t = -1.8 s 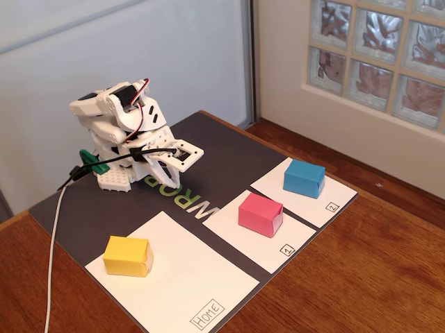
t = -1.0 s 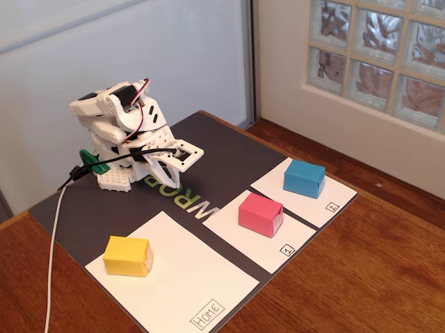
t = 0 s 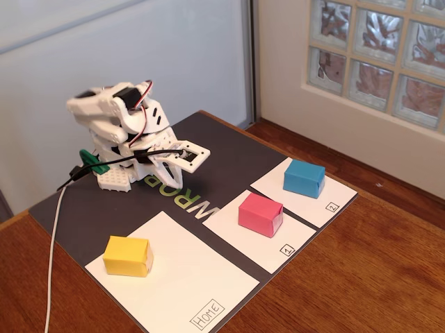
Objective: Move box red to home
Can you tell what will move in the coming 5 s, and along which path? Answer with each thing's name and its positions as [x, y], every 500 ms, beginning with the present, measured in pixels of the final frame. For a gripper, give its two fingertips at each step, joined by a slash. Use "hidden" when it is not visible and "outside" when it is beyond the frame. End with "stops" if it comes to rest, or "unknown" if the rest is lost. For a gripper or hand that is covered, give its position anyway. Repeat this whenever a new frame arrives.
gripper: [177, 189]/[177, 189] [192, 177]/[192, 177] [228, 185]/[228, 185] [256, 192]/[256, 192] [258, 194]/[258, 194] [266, 187]/[246, 225] [270, 180]/[250, 216] [273, 190]/[254, 225] [270, 204]/[250, 237] [268, 208]/[249, 241] [269, 209]/[253, 239]

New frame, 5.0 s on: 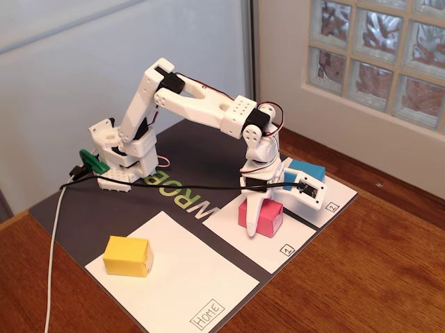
red box: [261, 215] [264, 209] [258, 200] [251, 190] [245, 181] [211, 207] [185, 230] [188, 241] [190, 252] [191, 258] [188, 255]
gripper: [269, 209]/[253, 239] [269, 211]/[259, 229] [262, 204]/[254, 220] [269, 188]/[262, 204] [256, 185]/[246, 201] [219, 212]/[203, 228] [190, 242]/[171, 259] [197, 255]/[178, 273] [207, 255]/[190, 273] [202, 258]/[186, 276] [198, 256]/[183, 273]

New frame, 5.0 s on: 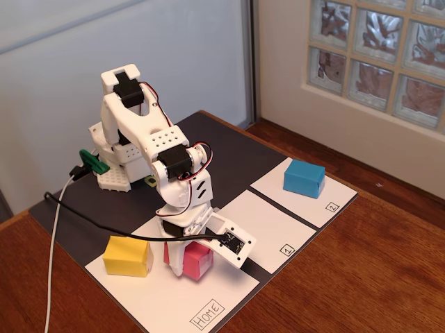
red box: [188, 255] [188, 262] [192, 264] stops
gripper: [198, 256]/[183, 273] [199, 262]/[183, 280] [203, 266]/[186, 283] [205, 266]/[188, 282] [205, 265]/[182, 287] [202, 258]/[179, 279] [196, 236]/[174, 254] [192, 204]/[188, 207] [185, 175]/[185, 175] [170, 159]/[170, 159] [158, 171]/[158, 171]

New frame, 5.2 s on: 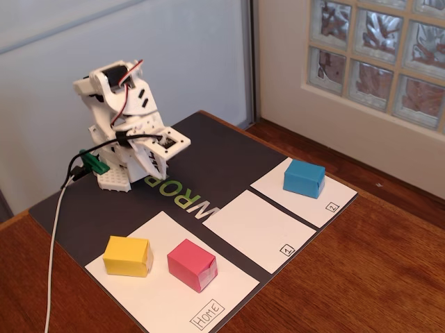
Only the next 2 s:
gripper: [163, 181]/[163, 181] [174, 194]/[173, 194] [173, 199]/[173, 199] [170, 198]/[170, 198] [169, 197]/[169, 197]

